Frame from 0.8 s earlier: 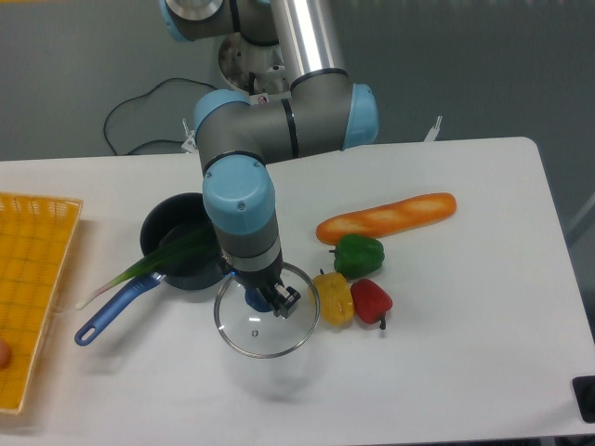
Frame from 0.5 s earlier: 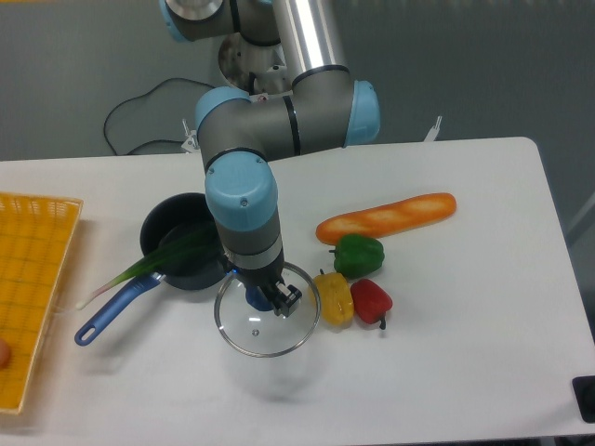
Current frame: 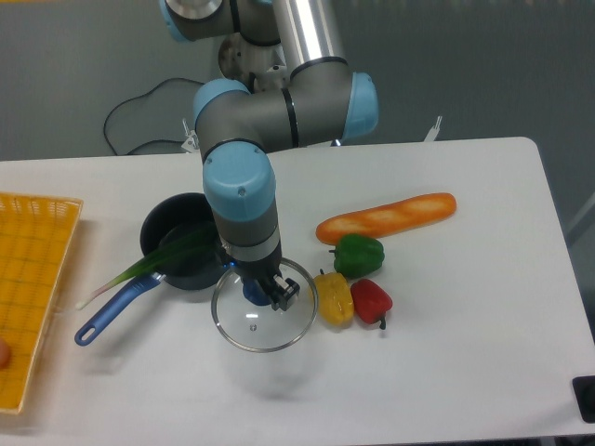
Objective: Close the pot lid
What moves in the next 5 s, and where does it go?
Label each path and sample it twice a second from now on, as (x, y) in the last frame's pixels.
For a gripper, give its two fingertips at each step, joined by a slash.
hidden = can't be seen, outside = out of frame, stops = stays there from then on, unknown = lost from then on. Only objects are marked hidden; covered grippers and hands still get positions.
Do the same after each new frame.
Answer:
glass pot lid with blue knob: (264, 305) (247, 291) (215, 275) (193, 260) (177, 249) (172, 242) (170, 237) stops
gripper: (275, 304)/(253, 285) (261, 286)/(238, 269) (232, 272)/(210, 255) (198, 258)/(176, 240) (190, 247)/(169, 229) (183, 239)/(163, 220) (185, 235)/(165, 216) (183, 233)/(163, 215) stops

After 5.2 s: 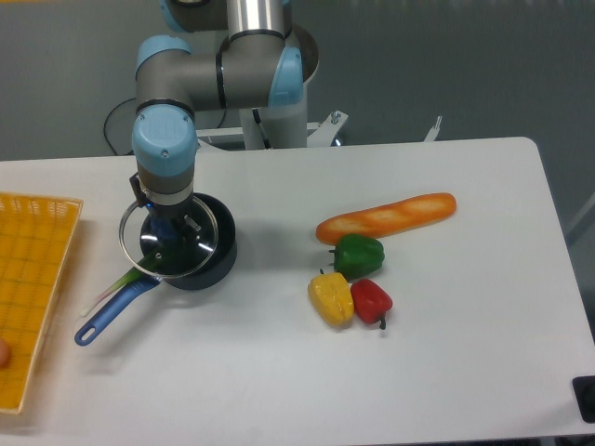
glass pot lid with blue knob: (168, 236) (169, 236) (172, 236) (175, 236) (182, 235) stops
gripper: (181, 235)/(160, 216) (181, 235)/(160, 216) (184, 235)/(163, 216) (186, 235)/(165, 216) (194, 234)/(174, 215) (195, 235)/(174, 214) (199, 239)/(171, 211) (205, 246)/(170, 213) (246, 255)/(207, 223) (302, 242)/(266, 207) (375, 215)/(344, 175)

